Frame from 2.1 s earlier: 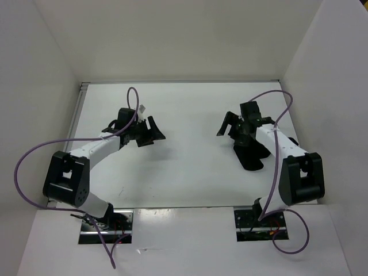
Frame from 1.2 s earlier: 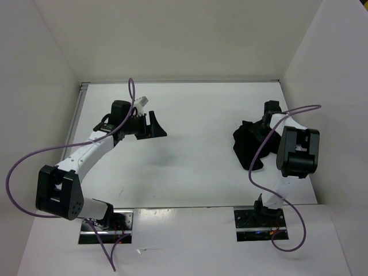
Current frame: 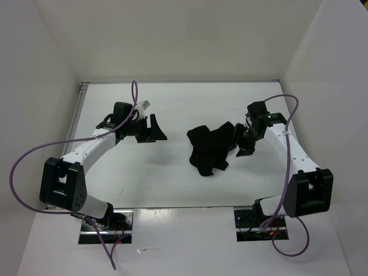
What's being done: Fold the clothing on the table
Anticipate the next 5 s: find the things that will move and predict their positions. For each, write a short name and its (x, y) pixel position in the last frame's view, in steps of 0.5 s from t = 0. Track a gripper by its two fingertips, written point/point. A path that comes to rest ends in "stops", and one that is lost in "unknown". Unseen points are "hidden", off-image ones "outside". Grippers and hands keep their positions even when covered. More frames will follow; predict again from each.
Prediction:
black cloth: (210, 147) (210, 147) (210, 147) (213, 141) (221, 128) (223, 133) (225, 144) (228, 150) (230, 150) (229, 152) (229, 154)
robot's left gripper: (156, 140)/(166, 138) (158, 142)/(168, 140) (157, 142)/(167, 140) (157, 142)/(167, 140) (159, 143)/(168, 140) (160, 143)/(169, 140) (160, 143)/(169, 140) (176, 130)/(185, 128) (197, 131)/(205, 131) (205, 131)/(211, 131) (218, 135)/(218, 135)
robot's right gripper: (227, 152)/(236, 156) (228, 131)/(235, 135) (230, 127)/(237, 130) (228, 122)/(228, 122) (220, 98)/(220, 98) (216, 100)/(216, 100) (236, 113)/(236, 113) (256, 119)/(260, 123) (259, 111)/(265, 116) (262, 111)/(268, 116) (263, 111)/(269, 116)

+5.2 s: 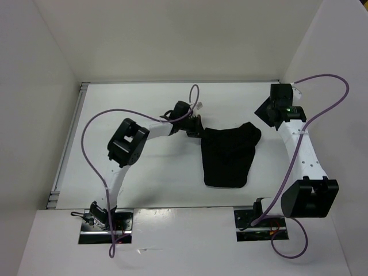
black cloth: (229, 155) (211, 154) (202, 153) (193, 151) (188, 149) (187, 148) (187, 148) (187, 148) (189, 116) (187, 82) (184, 94)
robot's left gripper: (207, 137)/(207, 137) (186, 145)/(186, 145) (176, 142)/(176, 142) (168, 138)/(168, 138) (166, 134)/(166, 134) (164, 133)/(164, 133) (164, 133)/(164, 133) (162, 132)/(162, 132) (165, 123)/(165, 123) (152, 40)/(152, 40) (155, 144)/(155, 144)
robot's right gripper: (258, 114)/(264, 119) (227, 133)/(232, 136) (221, 110)/(227, 111) (212, 120)/(217, 121) (207, 123)/(210, 124) (213, 121)/(217, 122) (207, 123)/(210, 123) (219, 122)/(219, 122) (218, 116)/(218, 116) (232, 38)/(232, 38) (220, 153)/(220, 153)

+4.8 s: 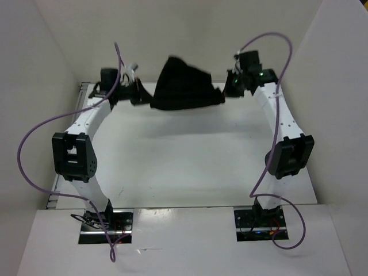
black cloth: (183, 87) (184, 102) (183, 112) (168, 114) (151, 148) (151, 149) (151, 149) (156, 143) (182, 111) (182, 118) (174, 131)
robot's left gripper: (157, 100)/(157, 100) (154, 145)/(154, 145) (150, 84)/(150, 84) (151, 142)/(151, 142) (152, 154)/(152, 154) (151, 157)/(151, 157) (151, 157)/(151, 157) (151, 158)/(151, 158) (149, 109)/(149, 109) (139, 93)/(139, 93) (155, 90)/(155, 90)
robot's right gripper: (222, 95)/(222, 95) (219, 158)/(219, 158) (226, 78)/(226, 78) (231, 139)/(232, 139) (208, 147)/(214, 148) (185, 131)/(190, 131) (177, 137)/(181, 136) (178, 140)/(178, 140) (207, 96)/(207, 96) (226, 90)/(226, 90) (212, 99)/(212, 99)

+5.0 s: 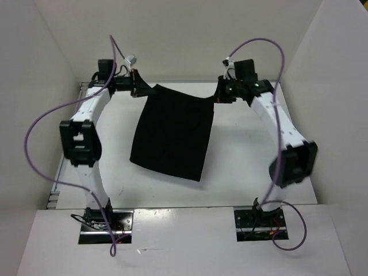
black cloth: (173, 132) (196, 109) (217, 129) (227, 149) (227, 150) (227, 150) (224, 155) (224, 156) (224, 156) (215, 153) (205, 135)
robot's left gripper: (157, 92)/(157, 92) (155, 63)/(155, 62) (165, 155)/(166, 153) (174, 137)/(178, 136) (185, 132)/(190, 134) (187, 142)/(192, 145) (173, 156)/(178, 158) (187, 136)/(190, 138) (199, 146)/(201, 147) (180, 158)/(182, 158) (176, 142)/(180, 142)
robot's right gripper: (212, 100)/(212, 100) (230, 69)/(230, 69) (218, 158)/(218, 158) (223, 162)/(223, 162) (224, 163)/(224, 163) (224, 163)/(224, 163) (222, 163)/(227, 164) (231, 157)/(231, 157) (232, 161)/(232, 161) (229, 151)/(229, 151) (225, 107)/(226, 108)

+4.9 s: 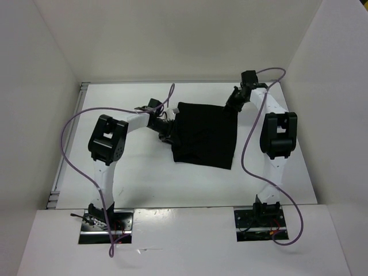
robot's left gripper: (178, 145)/(181, 145) (167, 151)/(172, 151) (168, 159)/(174, 157) (170, 155)/(174, 153) (172, 157)/(175, 155) (176, 160)/(176, 160) (172, 159)/(172, 159) (171, 159)/(171, 159) stops
robot's right gripper: (223, 110)/(223, 110) (232, 136)/(236, 138) (233, 147)/(236, 149) (233, 148)/(237, 151) (233, 163)/(237, 166) (233, 165)/(235, 168) (230, 164)/(233, 167) (227, 159)/(232, 163) (224, 166)/(229, 170) (221, 169)/(225, 172) (220, 156)/(225, 161)

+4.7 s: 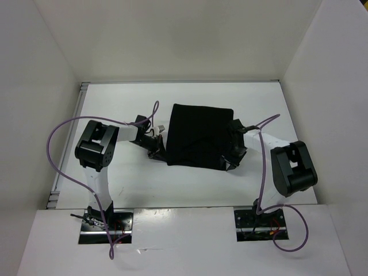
black cloth: (200, 137) (199, 137) (199, 138) (198, 135) (199, 111) (196, 109) (192, 127) (190, 140) (190, 140) (190, 138) (192, 137)
robot's left gripper: (170, 161)/(170, 161) (169, 161)/(169, 161) (169, 161)/(169, 161) (169, 163)/(169, 163) (169, 124)/(169, 124) (165, 98)/(165, 98) (158, 140)/(158, 140) (158, 146)/(158, 146) (159, 137)/(159, 137) (161, 133)/(161, 133) (161, 113)/(164, 108)
robot's right gripper: (222, 166)/(226, 170) (220, 158)/(225, 162) (223, 164)/(228, 168) (222, 166)/(222, 166) (226, 120)/(226, 120) (231, 104)/(231, 104) (225, 146)/(225, 146) (224, 153)/(224, 153) (221, 142)/(221, 142) (221, 137)/(221, 137) (228, 113)/(231, 116)

